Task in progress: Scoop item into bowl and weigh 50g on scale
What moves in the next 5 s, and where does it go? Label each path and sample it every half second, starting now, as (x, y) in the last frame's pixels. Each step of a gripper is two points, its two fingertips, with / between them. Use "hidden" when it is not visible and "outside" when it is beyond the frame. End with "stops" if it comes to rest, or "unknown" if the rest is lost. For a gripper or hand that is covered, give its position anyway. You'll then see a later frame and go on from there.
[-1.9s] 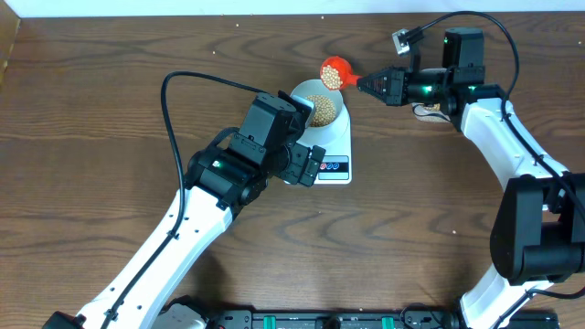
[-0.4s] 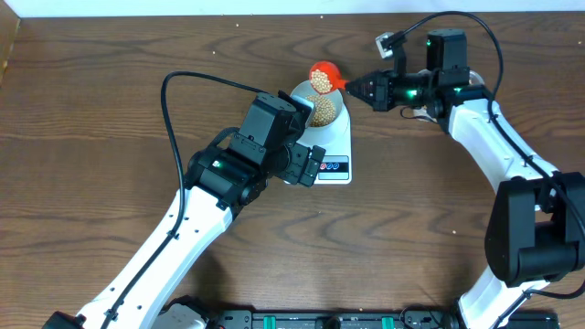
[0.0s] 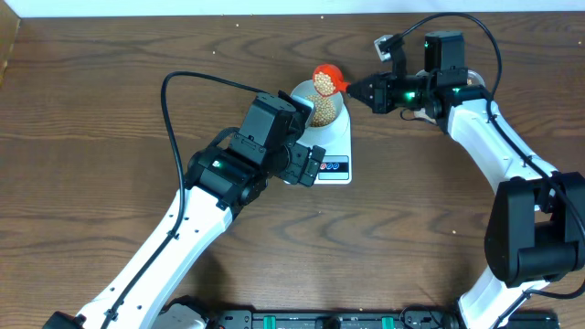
red measuring scoop: (336, 83) (330, 90) (330, 84) (328, 85) (326, 87) stops
robot's right gripper: (349, 89)/(349, 89) (341, 95)/(341, 95) (341, 91)/(341, 91) (338, 93)/(338, 93) stops

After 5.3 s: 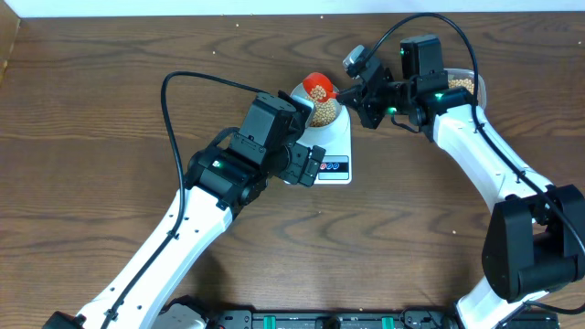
red measuring scoop: (326, 90) (326, 90) (344, 76) (387, 62) (433, 52) (461, 54) (466, 67) (467, 77) (465, 84) hidden hidden
robot's right gripper: (339, 97)/(339, 97) (339, 97)/(339, 97) (355, 86)/(355, 86) (407, 67)/(407, 67) (449, 65)/(449, 65) (482, 68)/(482, 68) (481, 76)/(481, 76) (482, 86)/(482, 86) (468, 97)/(468, 97) (459, 102)/(459, 102) (463, 99)/(463, 99)

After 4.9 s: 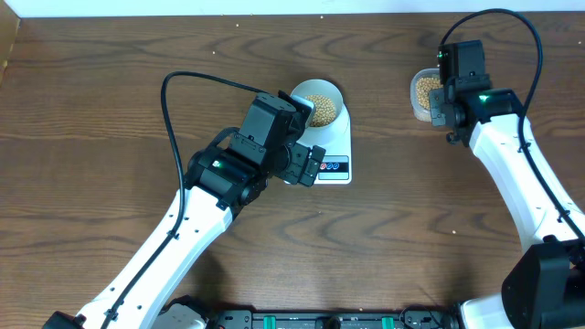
robot's right gripper: (461, 99)/(461, 99) (461, 97)/(461, 97) (443, 95)/(454, 103) (434, 90)/(465, 118) (430, 94)/(461, 118) (450, 87)/(494, 98) (460, 92)/(508, 100) (481, 99)/(544, 98) (479, 140)/(544, 137) (470, 170)/(532, 166) (459, 172)/(517, 168)

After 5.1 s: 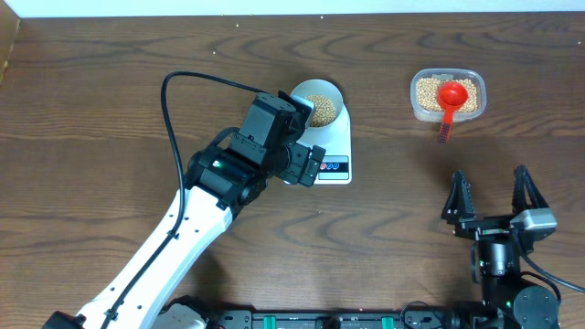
robot's right gripper: (459, 172)/(516, 168) (449, 173)/(503, 169) (434, 183)/(483, 182) (434, 183)/(483, 182) (434, 184)/(482, 184) (431, 187)/(477, 188) (431, 187)/(477, 188) (431, 187)/(477, 188) (431, 186)/(477, 187) (436, 183)/(485, 183) (436, 183)/(485, 183)

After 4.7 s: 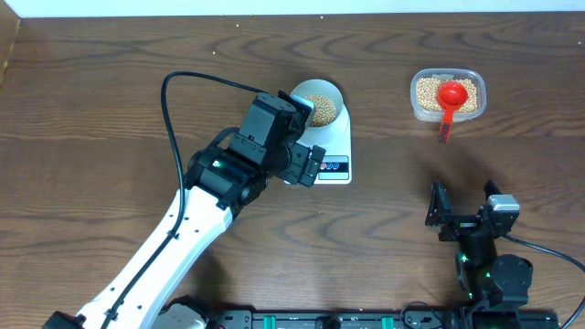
robot's left gripper: (277, 133)/(319, 155) (277, 133)/(319, 155) (277, 133)/(319, 155) (276, 129)/(319, 151) (251, 108)/(300, 128) (220, 133)/(270, 149) (162, 154)/(215, 156) (128, 176)/(183, 168) (139, 181)/(189, 173) (150, 190)/(198, 183) (151, 190)/(198, 183)

